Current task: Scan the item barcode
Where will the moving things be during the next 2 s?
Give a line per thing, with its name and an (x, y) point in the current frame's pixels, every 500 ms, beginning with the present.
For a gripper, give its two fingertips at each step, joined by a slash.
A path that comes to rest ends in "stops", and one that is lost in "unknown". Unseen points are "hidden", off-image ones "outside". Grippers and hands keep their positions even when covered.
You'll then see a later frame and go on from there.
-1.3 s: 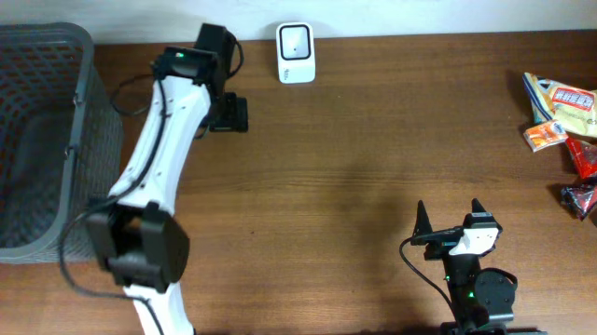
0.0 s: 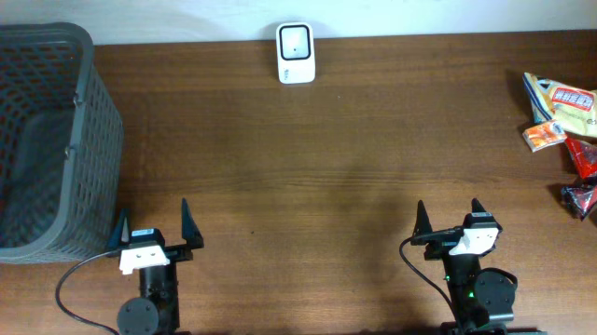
robot's left gripper: (127, 206)/(182, 199) (136, 216)/(187, 209) (146, 213)/(197, 209) stops

